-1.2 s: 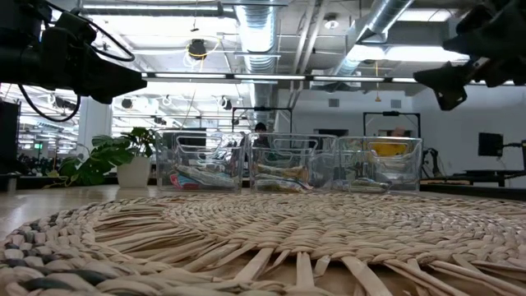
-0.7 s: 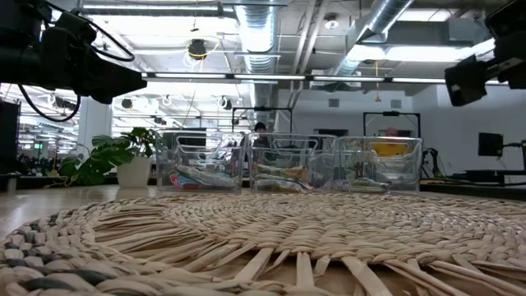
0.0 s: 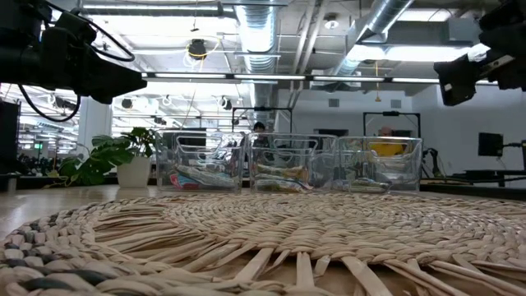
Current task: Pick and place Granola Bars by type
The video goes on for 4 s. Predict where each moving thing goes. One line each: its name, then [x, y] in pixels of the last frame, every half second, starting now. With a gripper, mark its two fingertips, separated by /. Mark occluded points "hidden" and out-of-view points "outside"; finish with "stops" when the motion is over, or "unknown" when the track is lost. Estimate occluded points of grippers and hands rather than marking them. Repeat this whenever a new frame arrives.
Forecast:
robot's right gripper: [479, 42]/[435, 66] [476, 46]/[435, 75] stops

